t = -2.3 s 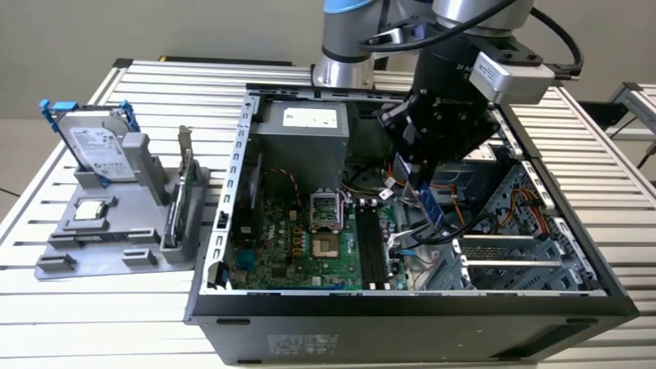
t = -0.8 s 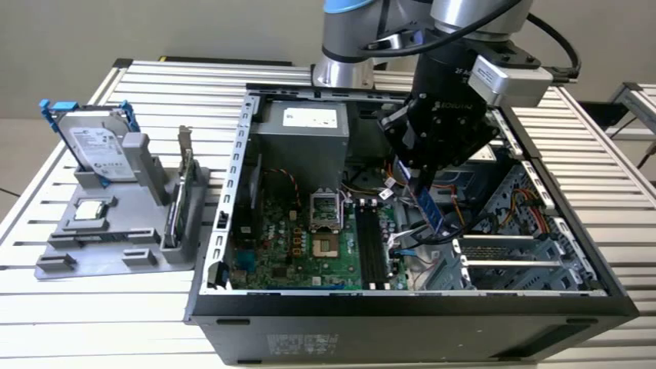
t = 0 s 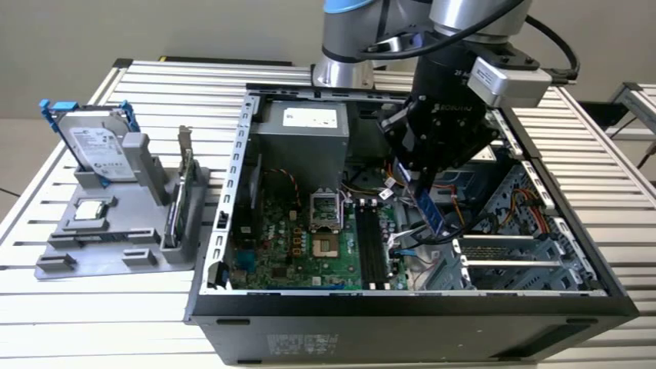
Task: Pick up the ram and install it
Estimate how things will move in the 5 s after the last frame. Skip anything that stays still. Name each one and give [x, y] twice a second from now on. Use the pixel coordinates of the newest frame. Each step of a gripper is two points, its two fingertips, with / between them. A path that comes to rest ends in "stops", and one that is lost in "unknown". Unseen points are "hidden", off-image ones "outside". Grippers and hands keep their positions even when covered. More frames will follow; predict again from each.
blue RAM stick: [421, 201] [421, 202] [421, 203] [421, 204] [421, 204] [419, 202] [416, 196] [413, 195] [411, 196] stops
gripper: [417, 193]/[417, 193] [417, 195]/[417, 195] [417, 196]/[417, 196] [417, 198]/[417, 198] [416, 197]/[416, 197] [412, 188]/[412, 188] [409, 179]/[409, 179] [407, 176]/[407, 176] [406, 181]/[406, 181] [404, 184]/[404, 184] [404, 186]/[404, 186]

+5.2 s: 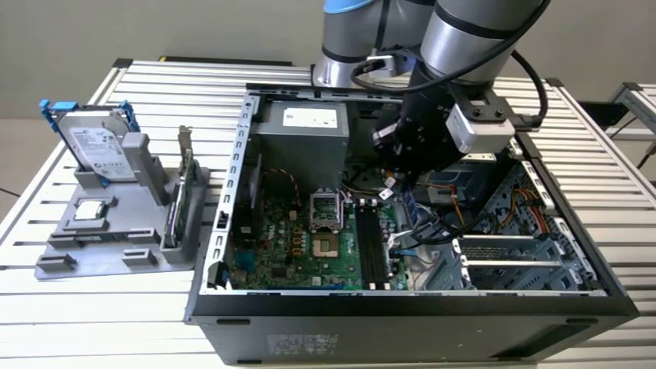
blue RAM stick: [407, 200] [406, 201] [405, 202] [405, 203] [405, 203] [404, 204] [404, 205] [403, 206] [401, 208] stops
gripper: [403, 187]/[403, 187] [403, 189]/[403, 189] [402, 191]/[402, 191] [402, 191]/[402, 191] [402, 191]/[402, 191] [401, 193]/[401, 193] [401, 194]/[401, 194] [400, 195]/[400, 195] [400, 197]/[400, 197] stops

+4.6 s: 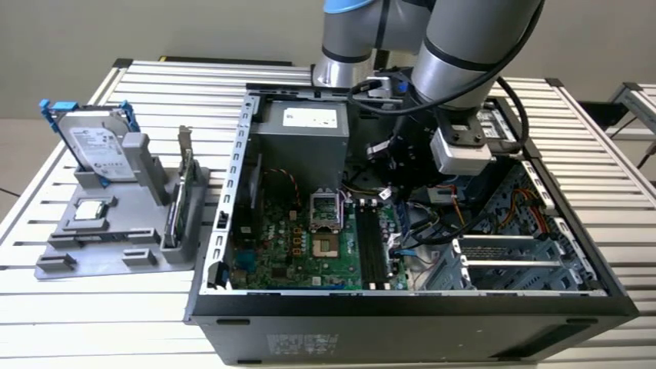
blue RAM stick: [400, 210] [399, 212] [398, 216] [397, 219] [395, 224] [393, 228] [392, 233] [389, 235] [388, 237] stops
gripper: [398, 200]/[398, 200] [398, 201]/[398, 201] [396, 204]/[396, 204] [396, 210]/[396, 210] [394, 215]/[394, 215] [392, 219]/[392, 219] [391, 223]/[391, 223] [389, 226]/[389, 226] [387, 229]/[387, 229] stops

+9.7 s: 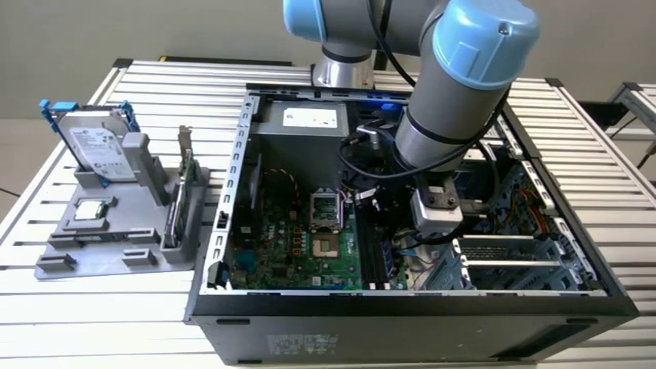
gripper: [384, 237]/[384, 237] [384, 237]/[384, 237] [384, 237]/[384, 237] [384, 237]/[384, 237] [384, 238]/[384, 238] [383, 238]/[383, 238] [382, 238]/[382, 238] [382, 239]/[382, 239] [382, 239]/[382, 239] [382, 239]/[382, 239] [356, 232]/[411, 235]

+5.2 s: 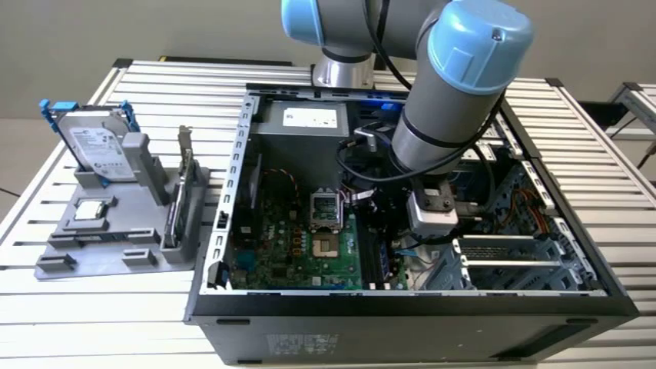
gripper: [356, 232]/[411, 235] [356, 231]/[412, 234] [358, 223]/[416, 227] [359, 219]/[418, 222] [386, 226]/[386, 226] stops

